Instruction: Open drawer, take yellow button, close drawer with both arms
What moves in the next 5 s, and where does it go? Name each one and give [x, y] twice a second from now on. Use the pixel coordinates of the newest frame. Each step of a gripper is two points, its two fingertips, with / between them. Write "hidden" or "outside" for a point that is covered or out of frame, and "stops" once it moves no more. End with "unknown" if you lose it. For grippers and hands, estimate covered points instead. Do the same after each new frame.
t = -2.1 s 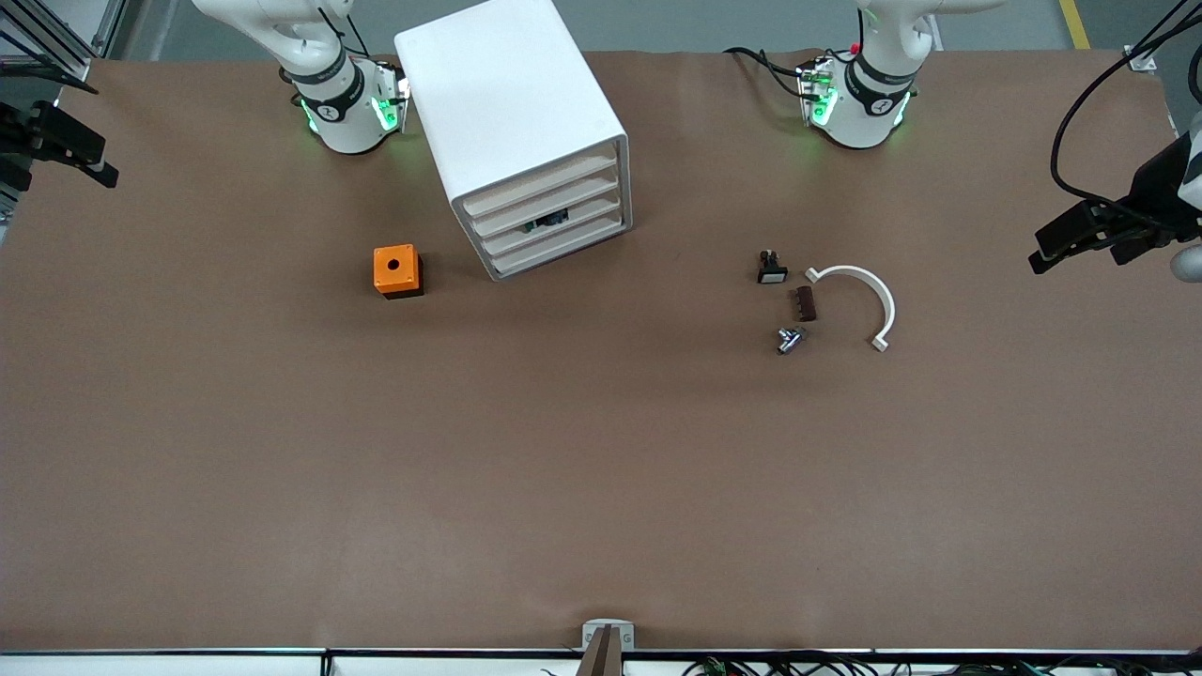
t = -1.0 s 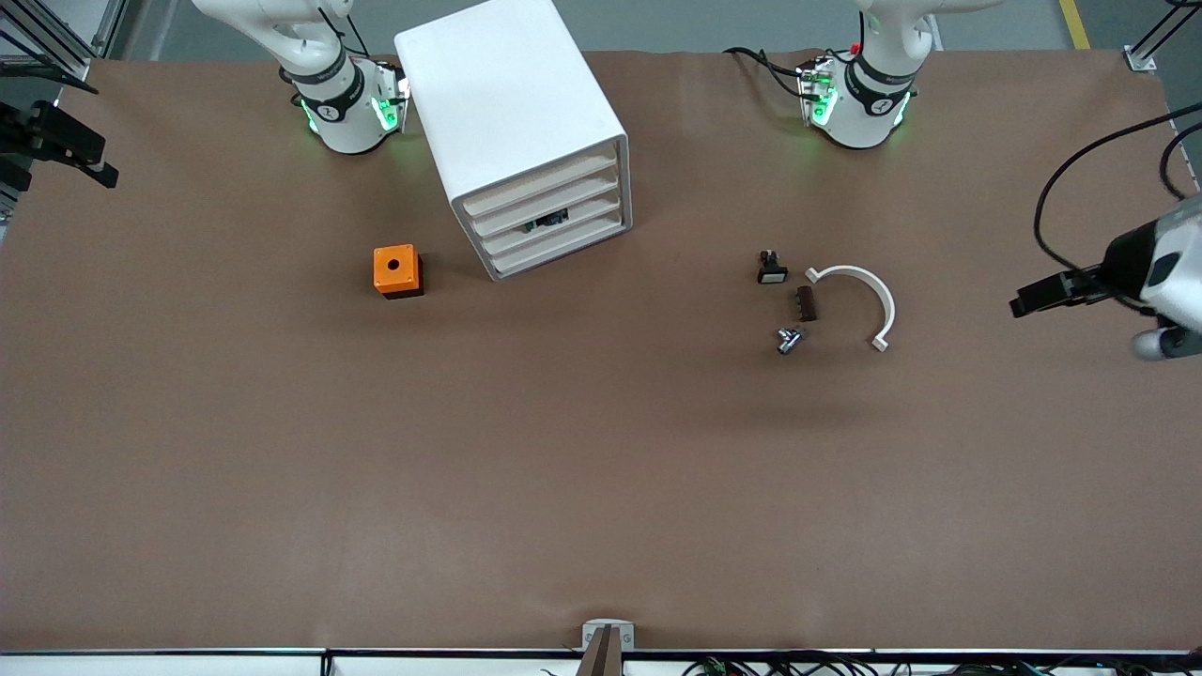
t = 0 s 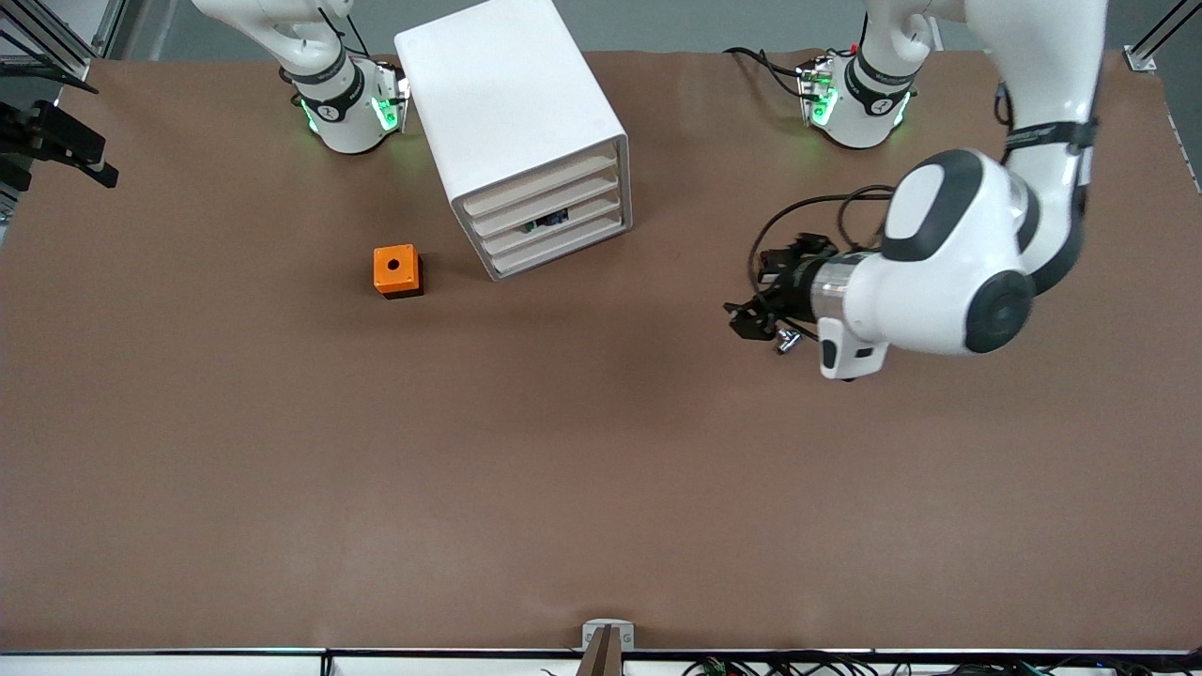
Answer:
white cabinet drawer: [539, 177] [539, 177] [539, 177] [539, 177] [539, 177] [539, 177] [540, 180] [546, 192] [555, 209] stops
yellow push button with black body: hidden hidden hidden hidden hidden hidden hidden [559, 183] [577, 215] [577, 222] [575, 227]
robot's left gripper: [728, 307]/[765, 258] [641, 270]/[656, 214] [618, 215]/[622, 180] [610, 216]/[611, 192] [587, 182]/[586, 161] [582, 150]/[581, 141] [583, 151]/[583, 148] [603, 185]/[603, 182] [625, 222]/[624, 218] [628, 240]/[629, 225] [639, 291]/[664, 244]
robot's right gripper: [32, 184]/[113, 180] [32, 184]/[113, 180] [21, 181]/[105, 178] [14, 181]/[97, 178] [48, 221]/[125, 219] [65, 257]/[137, 257] [71, 273]/[140, 277] [183, 261]/[244, 286] [388, 220]/[440, 258] [510, 220]/[551, 261] [562, 203]/[600, 244]

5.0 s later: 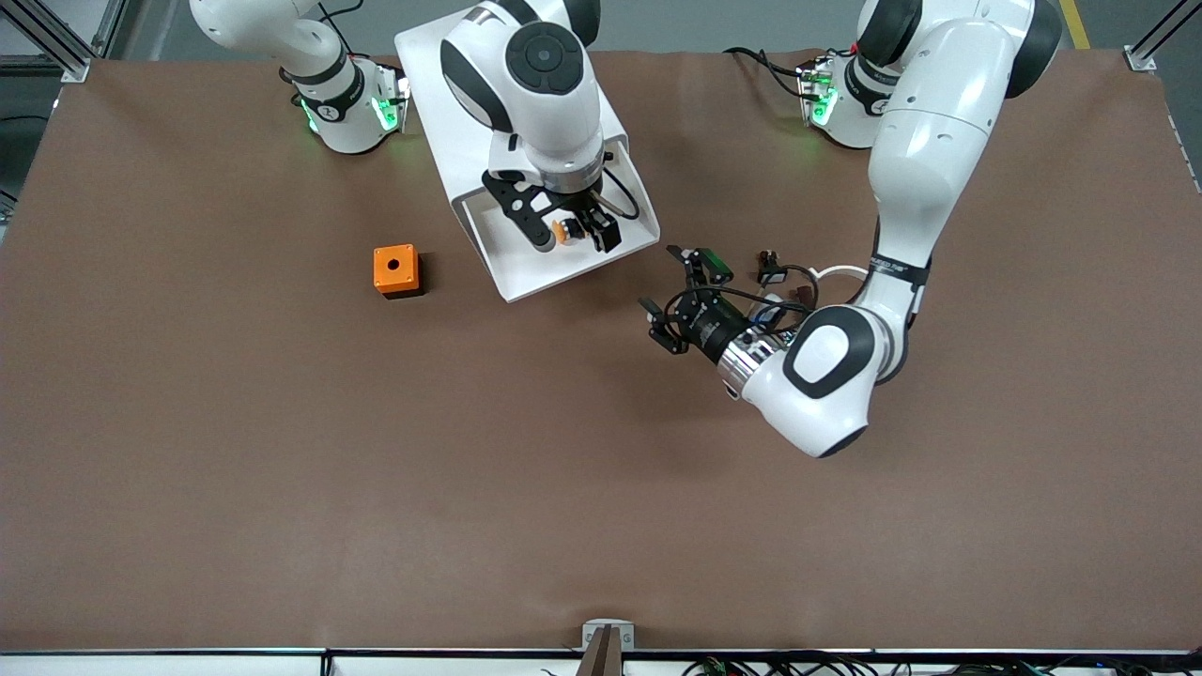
white cabinet drawer: [558, 218] [558, 218] [558, 218] [558, 218] [558, 218] [556, 215] [551, 203] [545, 190] [540, 180] stops
yellow push button with black body: [575, 227] [581, 227] [586, 225] [562, 239] [489, 276] [417, 317] [348, 369] [280, 421] [264, 440] [275, 441] [280, 442]
robot's left gripper: [642, 296]/[668, 248] [654, 336]/[689, 288] [639, 366]/[681, 326] [636, 383]/[682, 349] [630, 381]/[678, 348] [611, 365]/[660, 335] [567, 321]/[618, 297] [539, 275]/[589, 253] [518, 241]/[565, 217] [510, 224]/[553, 194] [513, 226]/[555, 196]
robot's right gripper: [564, 201]/[601, 243] [576, 196]/[610, 238] [579, 198]/[610, 238] [585, 208]/[601, 229] [557, 220]/[574, 240] [413, 297]/[437, 311] [290, 373]/[315, 379] [254, 414]/[277, 416] [265, 423]/[288, 424] [268, 423]/[294, 424] [253, 428]/[303, 429]

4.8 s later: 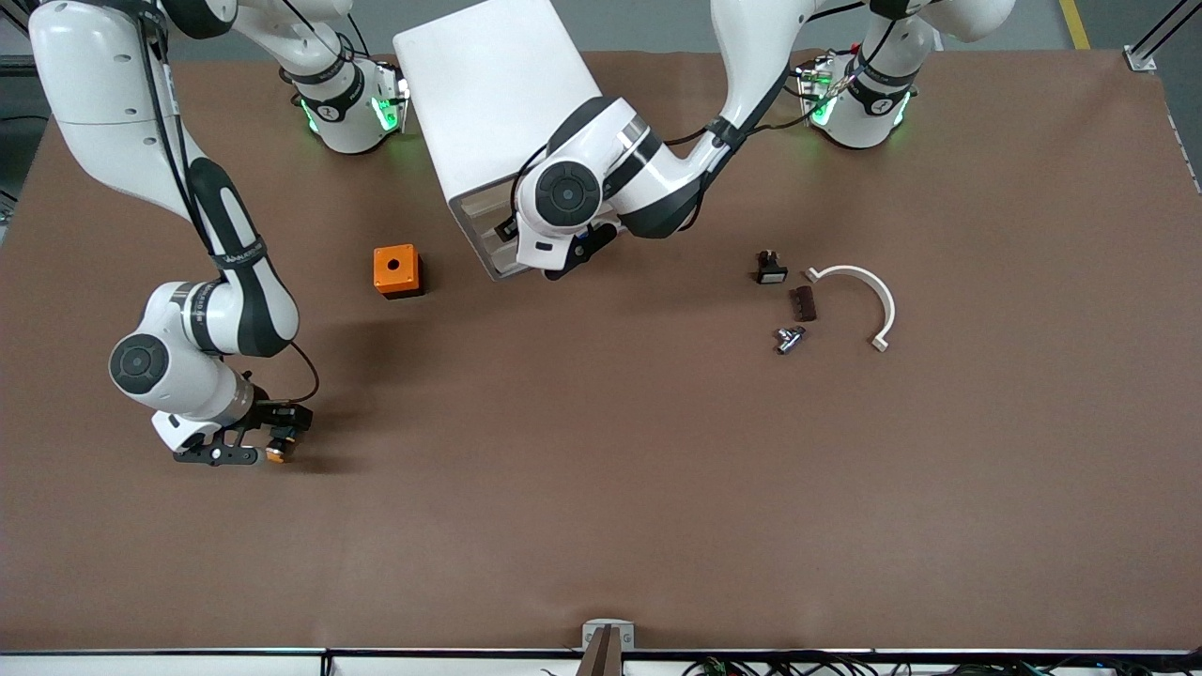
robot's left gripper: [512, 223]/[554, 193] [531, 258]/[575, 226] [639, 334]/[690, 300] [801, 331]/[861, 303] [927, 325]/[992, 308] [973, 286]/[1038, 281] [989, 267]/[1054, 263] [1034, 280]/[1109, 277] [1029, 294]/[1105, 290] [1032, 269]/[1109, 265] [1034, 260]/[1112, 257]
robot's right gripper: [260, 424]/[302, 425] [237, 421]/[290, 421] [179, 365]/[241, 365] [130, 306]/[199, 306] [111, 293]/[183, 295] [47, 262]/[129, 265] [56, 223]/[137, 226] [42, 216]/[121, 219] [32, 209]/[110, 213] [31, 202]/[110, 204] [33, 202]/[114, 203]

